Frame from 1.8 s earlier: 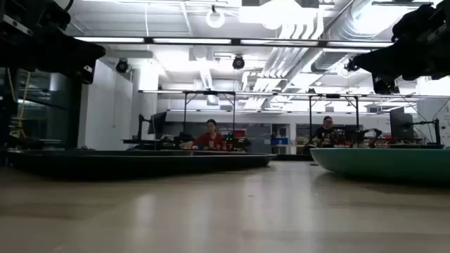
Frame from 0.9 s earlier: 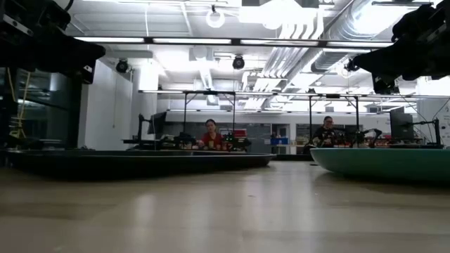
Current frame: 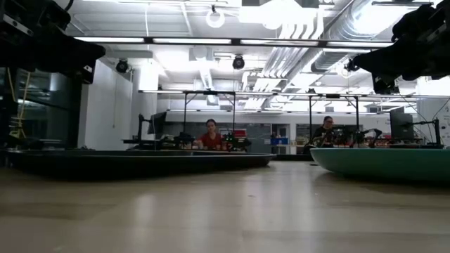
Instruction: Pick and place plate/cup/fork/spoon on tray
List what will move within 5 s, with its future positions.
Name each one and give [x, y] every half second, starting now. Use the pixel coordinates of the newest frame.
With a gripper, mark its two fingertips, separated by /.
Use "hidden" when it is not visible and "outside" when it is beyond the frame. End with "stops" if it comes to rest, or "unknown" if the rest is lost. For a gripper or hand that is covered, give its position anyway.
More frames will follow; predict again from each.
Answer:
left gripper: [105, 50]/[104, 53] [105, 50]/[104, 53] [105, 50]/[104, 53] [105, 50]/[104, 53] [105, 50]/[104, 53] [105, 48]/[105, 51] [108, 19]/[106, 23] outside outside outside outside

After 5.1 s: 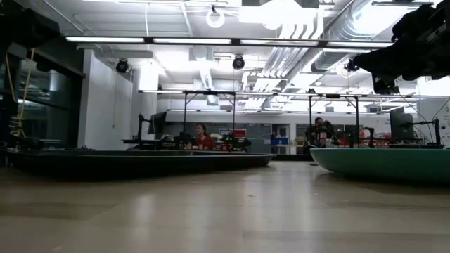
right gripper: [352, 60]/[354, 64] [352, 60]/[354, 64] [352, 60]/[354, 64] [352, 60]/[354, 64] [352, 60]/[354, 64] [352, 60]/[354, 64] [352, 60]/[354, 64] [352, 56]/[354, 61] [353, 40]/[354, 44] [353, 24]/[354, 28] [348, 9]/[349, 13]

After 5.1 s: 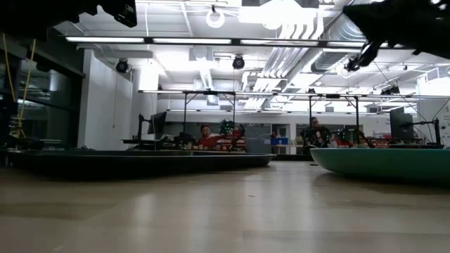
black tray: [141, 163] [141, 163] [141, 163] [152, 164] [157, 164] [157, 164] [152, 163] [135, 163] [138, 163] [147, 162] [151, 160]
left gripper: outside outside outside outside [150, 91]/[148, 95] [129, 154]/[124, 155] [135, 153]/[131, 153] [132, 150]/[128, 150] [112, 155]/[107, 155] [119, 156]/[113, 156] [122, 155]/[117, 155]
right gripper: [342, 8]/[343, 12] [255, 89]/[257, 91] [252, 153]/[256, 153] [272, 157]/[278, 156] [278, 158]/[285, 157] [278, 158]/[285, 157] [274, 159]/[281, 158] [264, 159]/[269, 158] [262, 154]/[266, 154] [260, 154]/[265, 154] [262, 159]/[268, 158]

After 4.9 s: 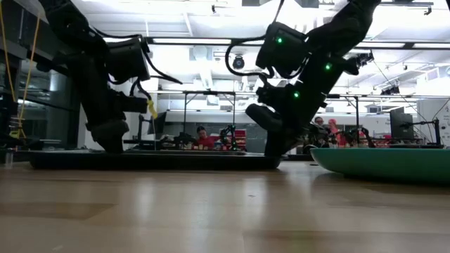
left gripper: [122, 155]/[117, 155] [123, 155]/[117, 155] [117, 153]/[114, 153] [95, 158]/[89, 158] [98, 159]/[92, 159] [103, 156]/[99, 156] [136, 98]/[133, 100] [147, 45]/[144, 49] [145, 42]/[143, 47] stops
right gripper: [265, 160]/[271, 158] [250, 157]/[255, 157] [252, 155]/[257, 155] [256, 159]/[262, 158] [253, 148]/[258, 148] [273, 102]/[278, 104] [305, 83]/[309, 85] [324, 89]/[328, 89] [357, 131]/[362, 127] [371, 154]/[380, 149] [381, 159]/[388, 157]

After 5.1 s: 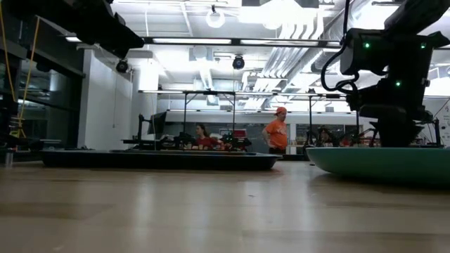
teal plate: [408, 165] [362, 113] [269, 99] [199, 104] [182, 124] [169, 141] [169, 146] [169, 150] stops
right gripper: [385, 159]/[390, 157] [366, 112]/[373, 111] [299, 103]/[305, 102] [245, 109]/[250, 108] [228, 123]/[234, 121] [221, 132]/[228, 130] [249, 124]/[259, 121] [276, 117]/[290, 112] [295, 133]/[308, 130] [314, 149]/[326, 147] [333, 164]/[345, 164]

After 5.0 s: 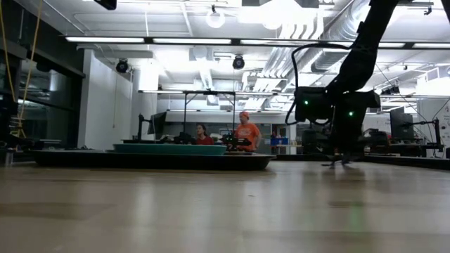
metal fork: [336, 162] [292, 144] [247, 127] [246, 149] [247, 155] hidden hidden hidden [238, 155] stops
right gripper: [333, 164]/[345, 164] [287, 145]/[295, 145] [240, 125]/[245, 126] [244, 149]/[249, 149] [246, 156]/[251, 156] [246, 157]/[251, 157] [244, 152]/[252, 153] [241, 143]/[253, 145] [238, 135]/[254, 137] [234, 146]/[246, 145] [226, 150]/[233, 150]

